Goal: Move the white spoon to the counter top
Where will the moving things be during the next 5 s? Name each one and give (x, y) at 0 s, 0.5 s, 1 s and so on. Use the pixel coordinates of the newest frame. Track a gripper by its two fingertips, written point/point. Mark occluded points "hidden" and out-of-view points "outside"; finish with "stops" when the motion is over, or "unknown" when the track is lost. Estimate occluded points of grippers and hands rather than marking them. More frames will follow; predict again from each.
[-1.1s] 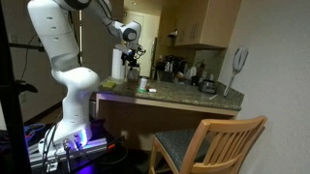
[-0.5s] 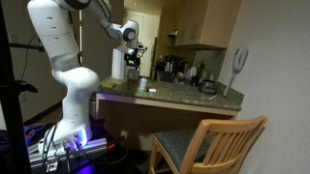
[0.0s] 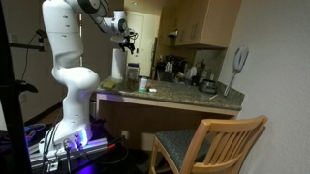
white plastic spoon: (133, 64) (133, 64) (133, 64) (133, 64) (133, 64) (134, 63) (133, 62) (130, 57) (124, 59) (117, 70) (116, 76)
gripper: (132, 54)/(124, 52) (133, 55)/(126, 53) (132, 59)/(126, 56) (129, 66)/(124, 63) (129, 66)/(125, 63) (128, 66)/(127, 66) (129, 67)/(128, 67) (127, 57)/(126, 57) (118, 56)/(117, 56) (110, 71)/(109, 70) (110, 78)/(109, 78)

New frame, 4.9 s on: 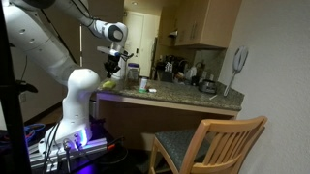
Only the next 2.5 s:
white plastic spoon: (116, 76) (117, 76) (117, 77) (118, 77) (123, 80) (123, 84)
gripper: (110, 78)/(109, 77) (111, 78)/(110, 78) (109, 78)/(108, 78) (113, 77)/(111, 77) (119, 80)/(118, 80) (118, 85)/(117, 85)

